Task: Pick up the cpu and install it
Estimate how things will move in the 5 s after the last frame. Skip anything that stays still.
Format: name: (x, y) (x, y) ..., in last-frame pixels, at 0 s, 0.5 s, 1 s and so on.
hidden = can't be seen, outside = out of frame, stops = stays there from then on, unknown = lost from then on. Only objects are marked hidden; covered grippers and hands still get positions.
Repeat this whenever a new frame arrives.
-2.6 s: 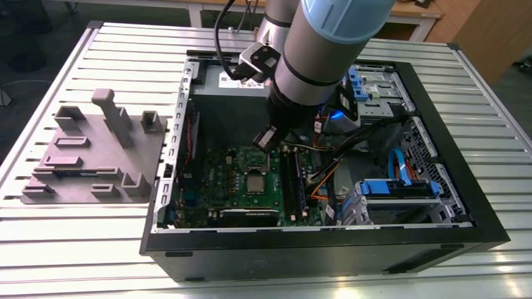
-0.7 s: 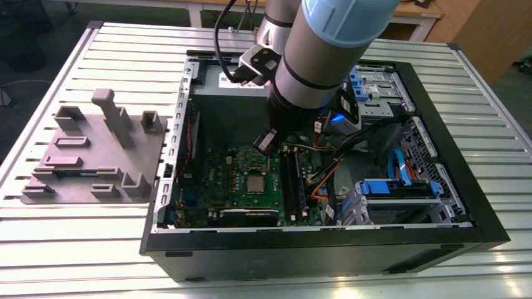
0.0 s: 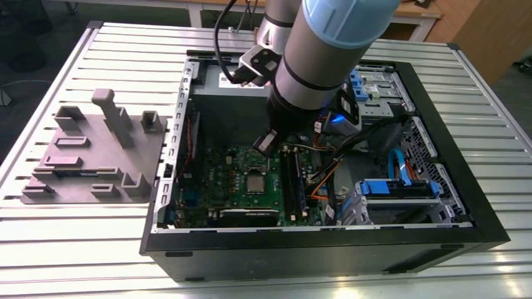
metal CPU socket load plate: (255, 159) (255, 160) (255, 161) (255, 161) (255, 162) (255, 163) (255, 178) (255, 184) stops

